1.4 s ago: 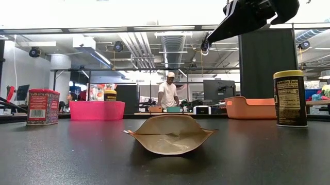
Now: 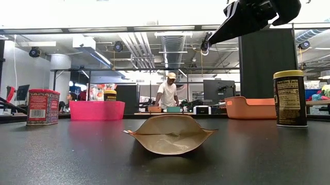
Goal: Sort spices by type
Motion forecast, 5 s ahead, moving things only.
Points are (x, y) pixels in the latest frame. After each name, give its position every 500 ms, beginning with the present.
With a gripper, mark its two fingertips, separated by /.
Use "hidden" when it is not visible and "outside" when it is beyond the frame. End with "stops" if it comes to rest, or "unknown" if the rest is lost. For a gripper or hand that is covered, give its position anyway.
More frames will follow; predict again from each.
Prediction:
right gripper: (208, 42)/(210, 43) (210, 44)/(212, 46) (212, 47)/(214, 48) (213, 47)/(215, 48) (214, 46)/(216, 48) (215, 46)/(217, 47) (212, 37)/(213, 39) (206, 25)/(208, 26) (206, 25)/(208, 26) (207, 25)/(208, 27) (208, 28)/(210, 30)

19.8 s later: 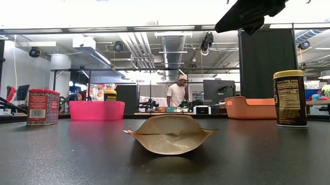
right gripper: (216, 30)/(218, 32) (216, 30)/(218, 32) (216, 30)/(218, 32) (217, 33)/(219, 34) (218, 36)/(220, 38) (219, 37)/(221, 39) stops

